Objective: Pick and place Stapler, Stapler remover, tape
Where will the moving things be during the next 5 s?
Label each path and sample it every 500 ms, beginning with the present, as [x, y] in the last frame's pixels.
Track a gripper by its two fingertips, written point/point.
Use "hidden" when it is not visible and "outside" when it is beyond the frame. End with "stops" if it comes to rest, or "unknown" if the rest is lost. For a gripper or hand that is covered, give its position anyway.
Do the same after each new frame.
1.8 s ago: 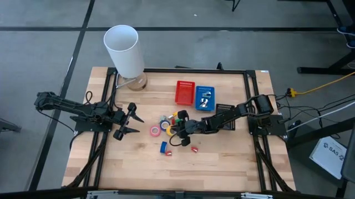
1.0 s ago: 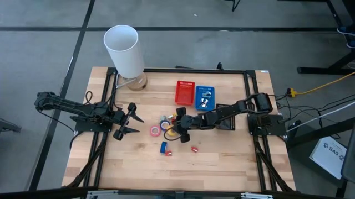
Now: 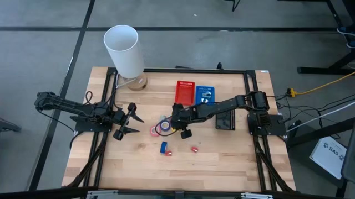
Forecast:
yellow tape roll: [175, 127] [186, 114] [200, 104] [214, 108] [221, 109] hidden [225, 113] hidden [225, 113] stops
robot's right gripper: [175, 124]/[175, 122] [182, 112]/[182, 110] [199, 102]/[199, 100] [213, 106]/[213, 104] [223, 108]/[223, 107] [228, 110]/[230, 109] [229, 112]/[230, 111] [227, 111]/[230, 108] [224, 110]/[228, 107] [211, 108]/[214, 104] [202, 107]/[203, 104]

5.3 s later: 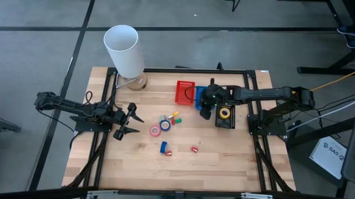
dark blue tape roll: [165, 125] [165, 125] [165, 125] [165, 125] [165, 125] [165, 125] [168, 124] [173, 119] [182, 112] [199, 107] [216, 107]
robot's right gripper: [197, 106]/[198, 103] [189, 110]/[189, 107] [174, 115]/[174, 112] [168, 130]/[167, 127] [168, 131]/[166, 126] [167, 132]/[165, 127] [169, 129]/[169, 128] [174, 123]/[174, 123] [184, 116]/[184, 115] [199, 112]/[199, 111] [212, 110]/[213, 109]

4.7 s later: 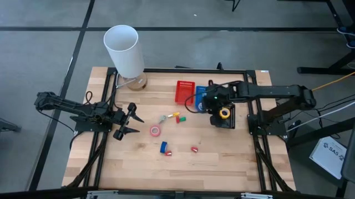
dark blue tape roll: [207, 106] [222, 108] [225, 110] hidden hidden hidden hidden [226, 111] stops
robot's left gripper: [144, 123]/[140, 132] [144, 123]/[140, 132] [144, 123]/[140, 132] [144, 123]/[140, 132] [144, 123]/[140, 132] [144, 123]/[140, 132] [144, 123]/[140, 132] [144, 123]/[140, 132] [144, 123]/[140, 132] [144, 119]/[141, 128] [145, 115]/[143, 122]
robot's right gripper: [203, 112]/[203, 111] [218, 110]/[218, 109] [221, 114]/[222, 113] [223, 112]/[223, 112] [222, 114]/[225, 111] [218, 109]/[221, 104] [211, 106]/[213, 100] [204, 102]/[205, 95] [204, 101]/[205, 94] [202, 97]/[204, 90] [199, 99]/[201, 93]

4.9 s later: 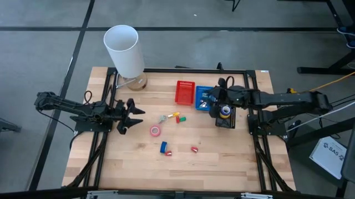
pink tape roll: [155, 131] [155, 131] [155, 131] [155, 131] [155, 131] [155, 131] [155, 131] [155, 131] [155, 131] [159, 128] [163, 124]
robot's left gripper: [145, 114]/[143, 121] [148, 114]/[146, 122] [153, 117]/[151, 125] [153, 126]/[150, 132] [154, 130]/[153, 133] [161, 132]/[159, 136] [162, 133]/[161, 138] [160, 129]/[159, 134] [158, 132]/[157, 136] [155, 131]/[155, 136] [157, 130]/[157, 131]
robot's right gripper: [200, 98]/[202, 92] [198, 101]/[200, 95] [198, 101]/[200, 95] [198, 101]/[200, 95] [198, 101]/[200, 95] [198, 105]/[199, 99] stops

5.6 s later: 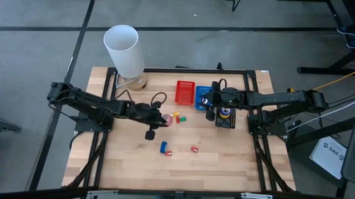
pink tape roll: [168, 120] [172, 114] [176, 109] [176, 110] [177, 110] [177, 111] [177, 113] [191, 113] [208, 112] hidden hidden
robot's left gripper: [169, 124]/[168, 126] [177, 112]/[177, 113] [177, 114]/[177, 116] [177, 113]/[177, 115] [178, 114]/[178, 116] [179, 114]/[178, 116] [178, 112]/[178, 119] [175, 110]/[175, 117] [174, 107]/[174, 113] stops
robot's right gripper: [196, 103]/[198, 97] [190, 100]/[191, 93] [179, 103]/[180, 96] [180, 109]/[179, 101] [178, 110]/[178, 102] [177, 107]/[177, 106] [177, 110]/[177, 108] [188, 113]/[188, 111] [210, 110]/[210, 108] [225, 110]/[226, 109] [226, 113]/[227, 112]

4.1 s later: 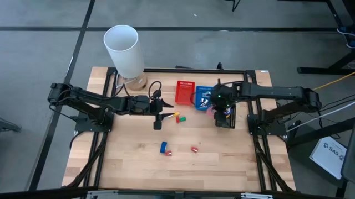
pink tape roll: [212, 112] hidden hidden hidden hidden hidden hidden [225, 122] stops
robot's left gripper: [174, 107]/[174, 113] [174, 108]/[174, 113] [174, 108]/[174, 113] [174, 108]/[174, 114] [174, 108]/[174, 114] [174, 108]/[174, 114] [172, 116]/[171, 122] [161, 134]/[159, 139] [164, 140]/[162, 144] [170, 143]/[167, 148] [173, 147]/[172, 150]
robot's right gripper: [213, 109]/[213, 108] [226, 111]/[227, 110] [226, 115]/[226, 113] [225, 116]/[226, 114] [226, 118]/[226, 116] [226, 120]/[228, 114] [216, 118]/[218, 111] [210, 117]/[211, 111] stops

